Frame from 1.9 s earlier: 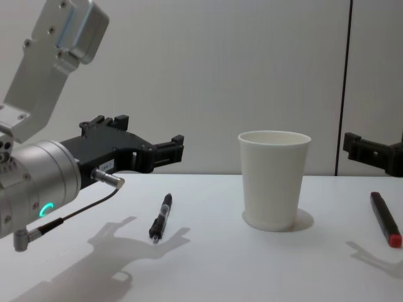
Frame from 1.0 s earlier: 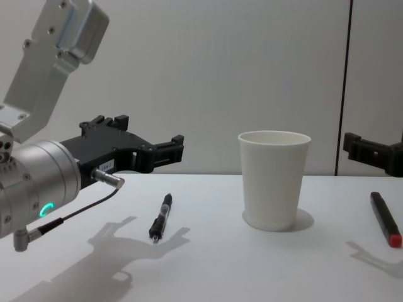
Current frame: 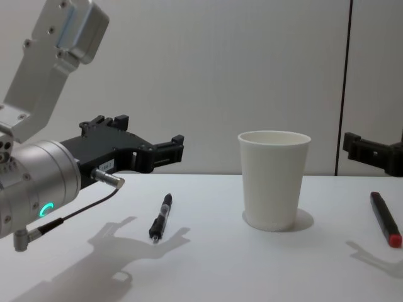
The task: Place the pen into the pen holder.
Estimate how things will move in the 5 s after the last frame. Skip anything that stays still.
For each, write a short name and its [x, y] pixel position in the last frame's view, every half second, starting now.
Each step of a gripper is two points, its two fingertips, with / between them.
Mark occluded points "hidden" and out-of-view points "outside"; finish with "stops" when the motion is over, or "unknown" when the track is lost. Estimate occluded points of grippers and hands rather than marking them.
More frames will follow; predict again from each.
right gripper: [348, 143]/[402, 134] [355, 143]/[402, 137] [359, 146]/[402, 142] [352, 157]/[402, 153] [343, 171]/[402, 166] [335, 188]/[401, 182] [333, 198]/[399, 193] [336, 201]/[397, 197] [339, 201]/[391, 197] [342, 201]/[385, 197] [345, 201]/[380, 198]

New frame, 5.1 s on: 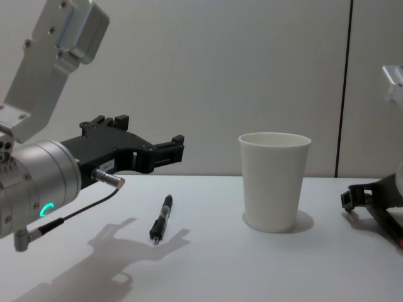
black marker with red ends: [386, 222] [386, 222] [385, 223] [385, 223] [385, 223] [385, 223] [383, 222] [375, 195] [363, 152] [352, 111] [343, 77]
right gripper: [346, 201]/[378, 198] [348, 201]/[374, 198] [351, 201]/[370, 198] [353, 200]/[367, 198] [355, 200]/[366, 198] [355, 200]/[366, 198] [353, 199]/[365, 197] [346, 172]/[359, 171] [338, 129]/[351, 128] [330, 88]/[343, 87] [322, 55]/[334, 53]

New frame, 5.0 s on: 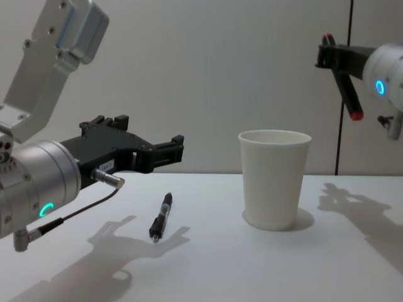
black marker with red ends: [343, 77] [310, 43] [278, 26] [275, 45] [273, 54] [271, 67] [269, 77] [264, 135] [264, 153] [266, 159] [261, 161]
white paper cup: [273, 180] [273, 180] [273, 180] [273, 180] [273, 180] [273, 180] [273, 180] [267, 175] [266, 176] [267, 178] [267, 179]
right gripper: [322, 55]/[334, 53] [291, 21]/[305, 18] [254, 4]/[268, 0] [249, 20]/[263, 15] [247, 30]/[261, 25] [245, 42]/[260, 37] [243, 53]/[257, 48] [237, 60]/[258, 53] [234, 55]/[268, 44] [232, 47]/[280, 33] [265, 18]/[318, 7]

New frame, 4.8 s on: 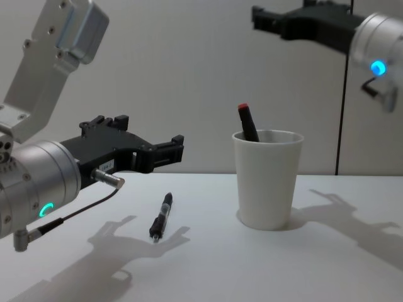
left gripper: [124, 124]/[179, 145] [124, 124]/[179, 145] [124, 124]/[179, 145] [124, 124]/[179, 145] [124, 124]/[179, 145] [124, 124]/[179, 145] [124, 124]/[179, 145] [124, 124]/[179, 145] [125, 124]/[180, 146] [126, 126]/[180, 147] [134, 147]/[184, 168]
right gripper: [256, 16]/[309, 4] [284, 21]/[336, 12] [308, 36]/[361, 30] [324, 79]/[380, 73] [339, 119]/[396, 112] [348, 142]/[402, 133] stops

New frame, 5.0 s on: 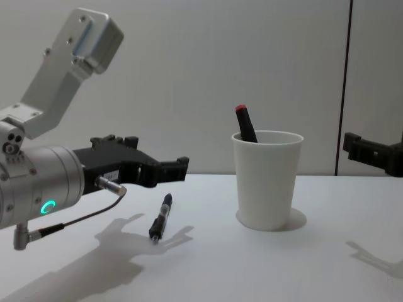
left gripper: [133, 145]/[184, 167] [135, 171]/[183, 193] [136, 186]/[184, 207] [137, 199]/[184, 219] [135, 208]/[183, 227] [134, 214]/[181, 230] [136, 217]/[179, 231] [139, 219]/[177, 231] [141, 220]/[174, 230] [143, 220]/[172, 229] [145, 221]/[169, 229]

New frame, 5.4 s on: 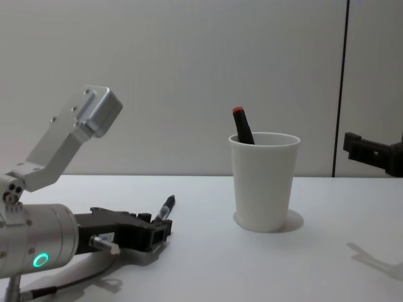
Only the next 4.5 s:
black ballpoint pen: [160, 219] [166, 218] [171, 217] [171, 217] [171, 190] [170, 149] [173, 77] hidden hidden hidden
left gripper: [147, 221]/[167, 228] [148, 222]/[163, 227] [149, 222]/[161, 226] [149, 222]/[161, 226] [149, 196]/[161, 199] [149, 156]/[160, 159] [149, 87]/[161, 91] [159, 22]/[174, 24] outside outside

